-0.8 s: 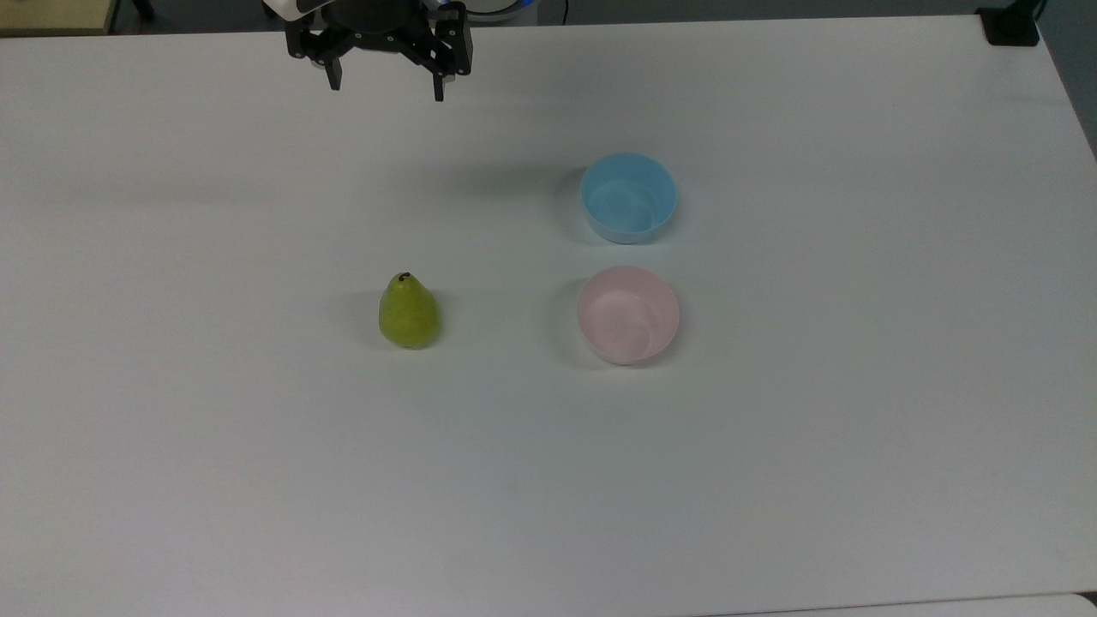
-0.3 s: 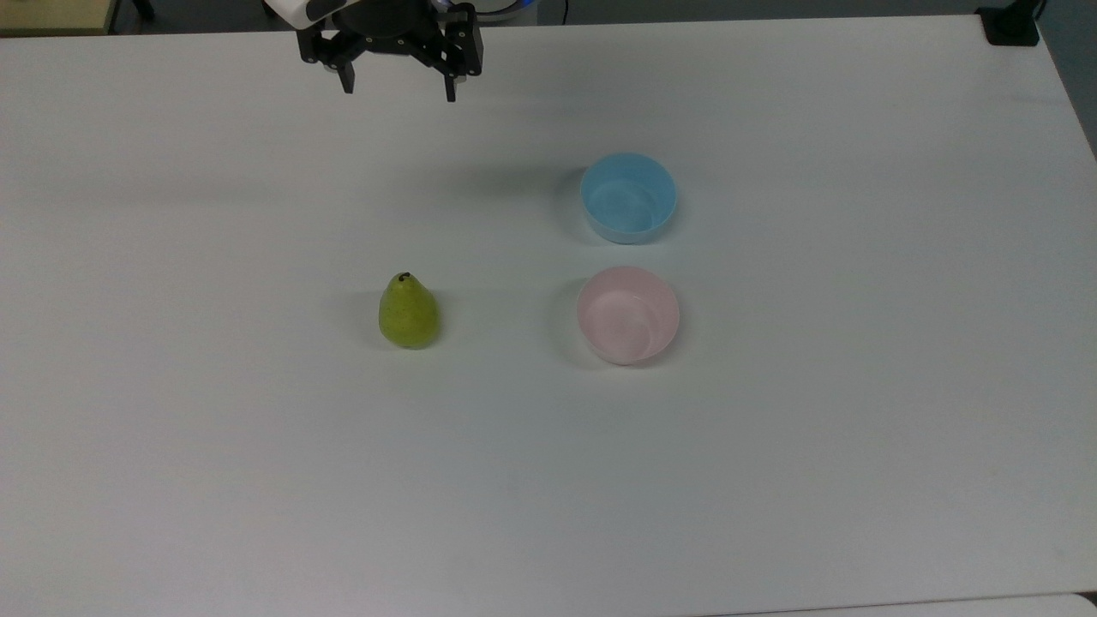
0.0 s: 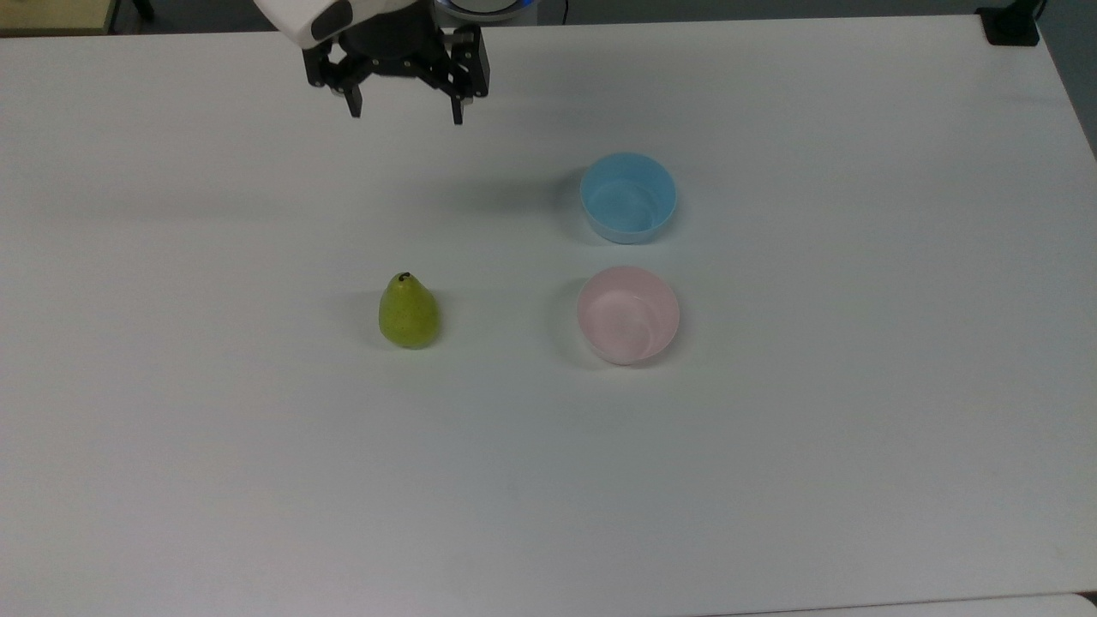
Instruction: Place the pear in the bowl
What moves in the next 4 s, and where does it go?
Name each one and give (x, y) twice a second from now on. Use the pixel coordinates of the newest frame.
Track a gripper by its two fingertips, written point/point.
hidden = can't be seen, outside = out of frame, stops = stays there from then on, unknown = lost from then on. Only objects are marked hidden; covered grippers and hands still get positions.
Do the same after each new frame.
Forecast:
green pear: (408, 312) (408, 312) (408, 312) (408, 310) (418, 289) (508, 270) (617, 275) (633, 304) (631, 308)
gripper: (361, 110)/(453, 116) (396, 219)/(483, 222) (376, 281)/(455, 282) (374, 306)/(444, 306) (371, 303)/(430, 303) (476, 268)/(539, 263) (595, 275)/(654, 270) (601, 295)/(658, 290) (581, 275)/(662, 273)

